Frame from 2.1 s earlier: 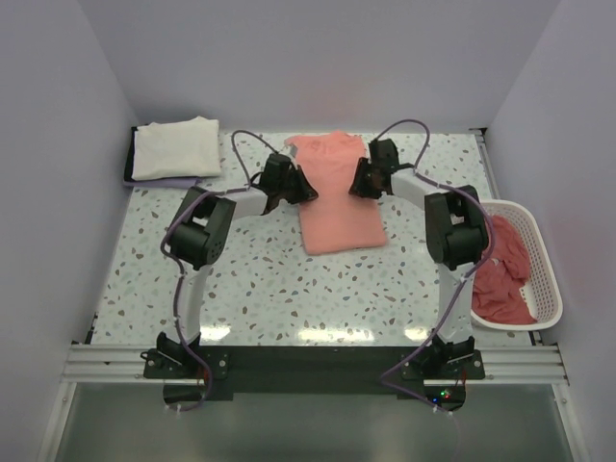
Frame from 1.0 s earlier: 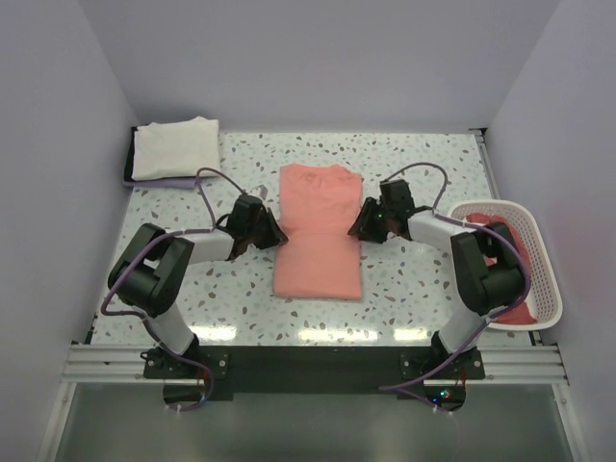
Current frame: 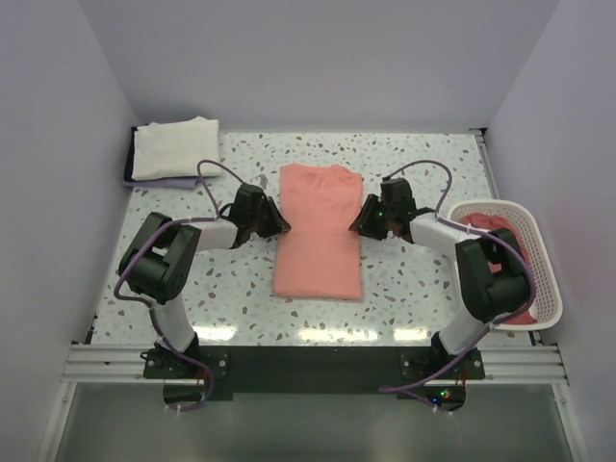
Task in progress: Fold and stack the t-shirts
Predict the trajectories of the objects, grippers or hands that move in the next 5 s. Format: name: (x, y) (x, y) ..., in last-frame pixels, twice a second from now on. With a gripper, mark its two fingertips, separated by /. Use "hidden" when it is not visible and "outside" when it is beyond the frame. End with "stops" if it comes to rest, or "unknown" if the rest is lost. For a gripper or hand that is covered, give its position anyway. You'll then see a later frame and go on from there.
salmon pink t-shirt: (320, 233) (320, 230) (320, 230) (320, 230) (320, 230) (320, 230) (320, 230) (321, 231) (324, 239) (327, 245) (327, 245)
robot's left gripper: (287, 227)/(289, 226) (286, 226)/(288, 226) (278, 216)/(287, 212) (262, 271)/(274, 267) (269, 294)/(280, 291) (277, 296)/(284, 294) (280, 295)/(280, 295) (280, 291)/(280, 291) (277, 299)/(277, 299) (270, 304)/(281, 302) (277, 309)/(287, 306)
robot's right gripper: (351, 228)/(358, 232) (356, 232)/(358, 233) (361, 229)/(372, 235) (358, 283)/(371, 287) (356, 293)/(367, 298) (354, 290)/(362, 294) (357, 291)/(360, 293) (361, 292)/(361, 292) (364, 302)/(364, 302) (366, 309)/(372, 312) (364, 308)/(375, 313)

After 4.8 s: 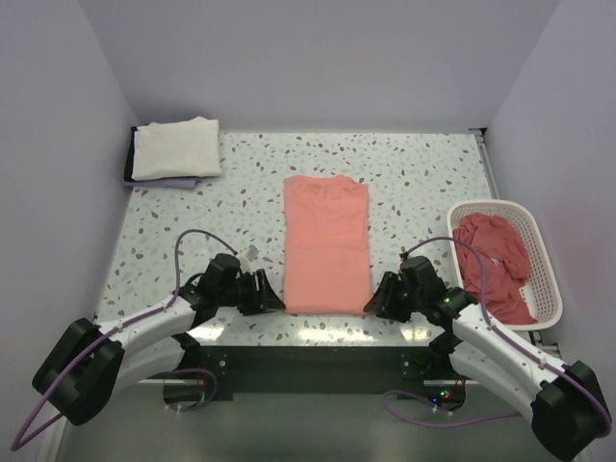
salmon pink t-shirt: (327, 245) (327, 245) (327, 245) (328, 243) (328, 229) (329, 212) (324, 189) (320, 182) (320, 182) (322, 204) (323, 243)
robot's left gripper: (273, 309)/(284, 306) (282, 312)/(291, 310) (288, 313)/(291, 312) (294, 304)/(294, 304) (299, 261)/(300, 261) (302, 210)/(302, 210) (290, 164)/(290, 164) (269, 152)/(274, 143) (311, 151)/(311, 151) (310, 193)/(310, 193) (304, 254)/(304, 254)
robot's right gripper: (365, 309)/(376, 314) (363, 307)/(374, 313) (363, 307)/(370, 311) (367, 303)/(367, 303) (362, 262)/(363, 262) (369, 198)/(369, 198) (345, 153)/(345, 153) (340, 139)/(352, 151) (332, 150)/(341, 157) (339, 190)/(346, 197) (344, 244)/(353, 251)

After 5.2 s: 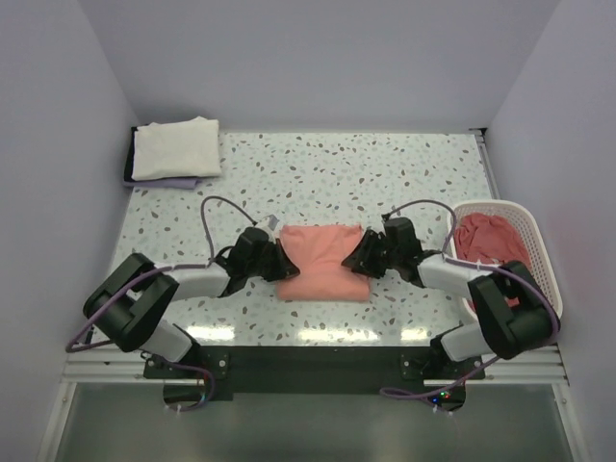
salmon pink t-shirt: (322, 263) (329, 266) (329, 266) (329, 266) (329, 266) (329, 266) (329, 266) (329, 262) (330, 255) stops
robot's left gripper: (298, 269)/(298, 269) (292, 223)/(295, 223) (284, 232)/(290, 232) (283, 230)/(289, 229) (288, 226)/(292, 226) (291, 226)/(292, 225) (291, 225)/(291, 225) (286, 222)/(286, 222) (287, 213)/(287, 213) (275, 207)/(286, 205) (274, 231)/(294, 228)
robot's right gripper: (343, 263)/(352, 268) (359, 236)/(372, 240) (361, 240)/(373, 243) (360, 236)/(371, 238) (360, 233)/(369, 236) (358, 230)/(367, 232) (359, 229)/(363, 230) (366, 226)/(366, 226) (370, 223)/(370, 223) (369, 217)/(382, 220) (366, 231)/(376, 233)

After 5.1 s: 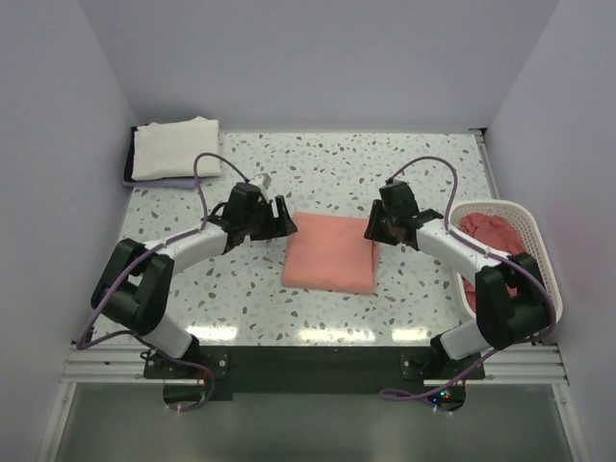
salmon pink t-shirt: (331, 253) (331, 253) (331, 253) (332, 252) (310, 229) (263, 185) (230, 154) (206, 132) (200, 128) (194, 124) (185, 138)
robot's left gripper: (275, 232)/(296, 229) (279, 243)/(299, 240) (288, 241)/(306, 240) (300, 240)/(303, 240) (282, 217)/(282, 217) (237, 162)/(237, 162) (207, 122)/(207, 122) (192, 104)/(192, 104) (191, 99)/(191, 99) (181, 93)/(181, 93) (146, 98)/(167, 103)
robot's right gripper: (366, 234)/(376, 237) (366, 247)/(381, 250) (369, 255)/(379, 257) (370, 255)/(374, 256) (366, 238)/(381, 242) (369, 246)/(385, 249) (368, 251)/(384, 254) (369, 254)/(384, 257) stops

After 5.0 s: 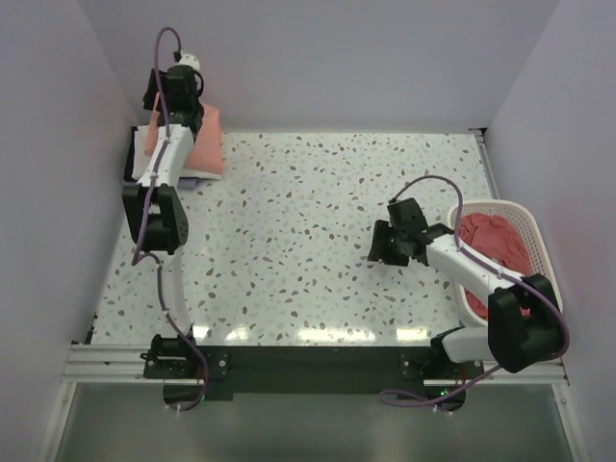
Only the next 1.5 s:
robot's left gripper: (146, 98)/(167, 103) (129, 104)/(162, 100) (189, 146)/(221, 138) (268, 225)/(301, 226)
robot's right gripper: (369, 258)/(384, 261) (368, 251)/(384, 254) (370, 246)/(385, 248) (374, 240)/(390, 243)

